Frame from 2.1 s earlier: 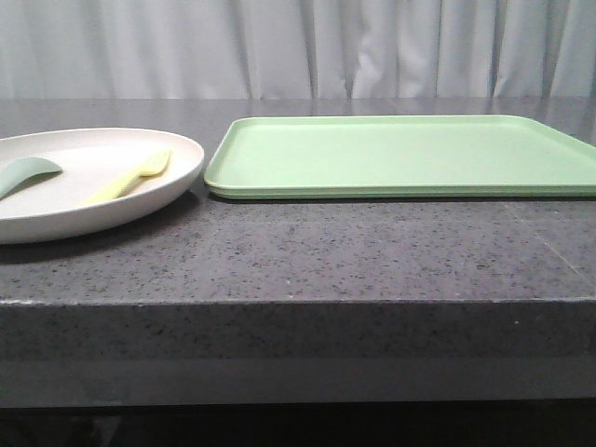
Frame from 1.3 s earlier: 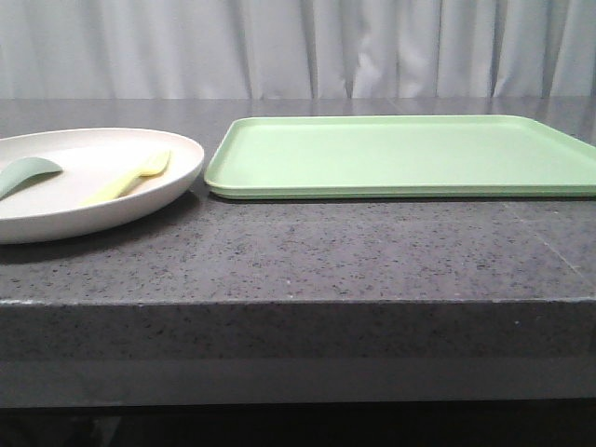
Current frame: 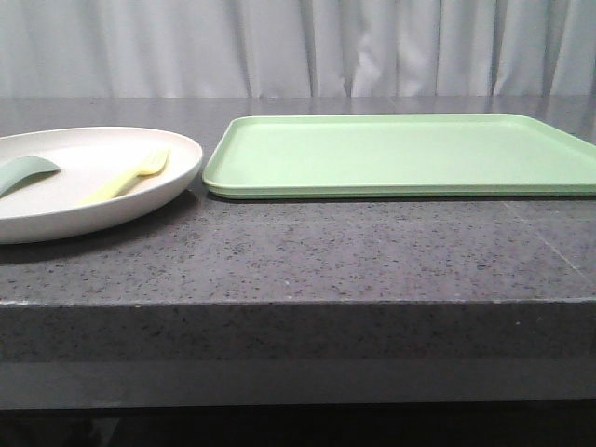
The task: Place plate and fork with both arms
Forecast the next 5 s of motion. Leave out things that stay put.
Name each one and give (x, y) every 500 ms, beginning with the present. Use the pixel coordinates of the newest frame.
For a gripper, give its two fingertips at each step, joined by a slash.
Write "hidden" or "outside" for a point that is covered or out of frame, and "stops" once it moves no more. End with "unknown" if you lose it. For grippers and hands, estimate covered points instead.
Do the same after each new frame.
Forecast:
pale pink plate: (71, 184) (71, 184) (71, 184) (71, 184) (71, 184) (74, 184) (79, 184) (74, 139) (164, 91) (287, 99) (394, 124)
yellow plastic fork: (127, 179) (127, 179) (127, 179) (127, 179) (127, 179) (129, 178) (134, 181) (128, 143) (227, 91) (345, 99) (438, 125)
grey-green spoon: (19, 178) (19, 178) (19, 178) (19, 178) (19, 178) (22, 177) (30, 176) (22, 127) (116, 86) (241, 98) (346, 122)
left gripper: outside outside outside outside outside outside outside outside (123, 87)/(104, 96) (192, 103)/(175, 111) (300, 128)/(287, 134)

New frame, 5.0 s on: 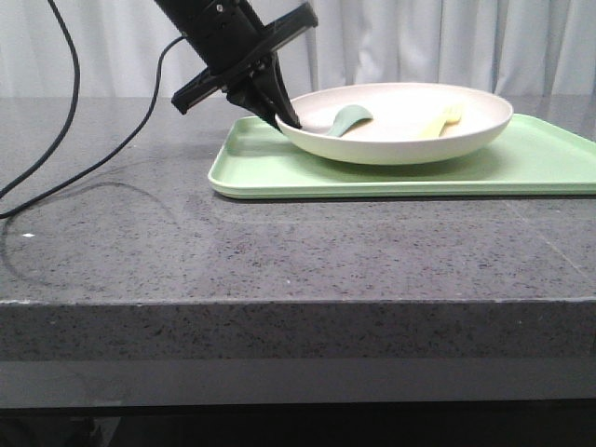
pale pink plate: (394, 124) (393, 139) stops
yellow plastic fork: (438, 125) (438, 142) (438, 143) (438, 143) (438, 143) (438, 143) (438, 143) (438, 143) (438, 143) (419, 141) (495, 95)
grey-green spoon: (346, 122) (346, 132) (346, 137) stops
left gripper: (300, 129)/(287, 134) (318, 100)/(278, 120) (285, 4)/(266, 13) outside (34, 20)/(6, 26) outside outside outside outside outside outside
right gripper: outside outside outside outside outside outside (421, 60)/(509, 78) (395, 93)/(479, 110) (378, 136)/(458, 148) (406, 151)/(421, 150) (486, 107)/(497, 104)

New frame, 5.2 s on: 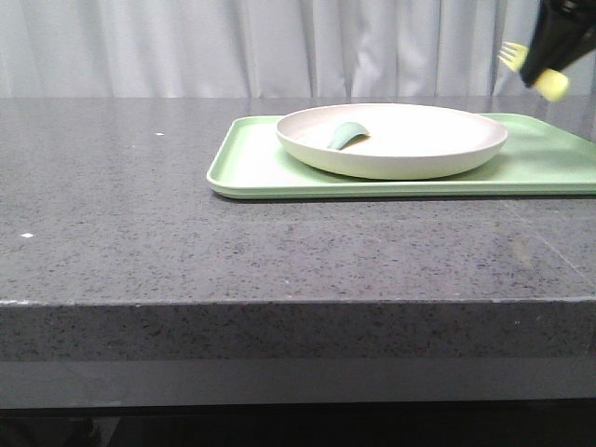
yellow plastic fork: (535, 72) (554, 145) (541, 158) stops
right gripper: (526, 85)/(537, 81) (546, 157)/(559, 152) (551, 63)/(588, 65) outside outside outside outside outside outside outside outside

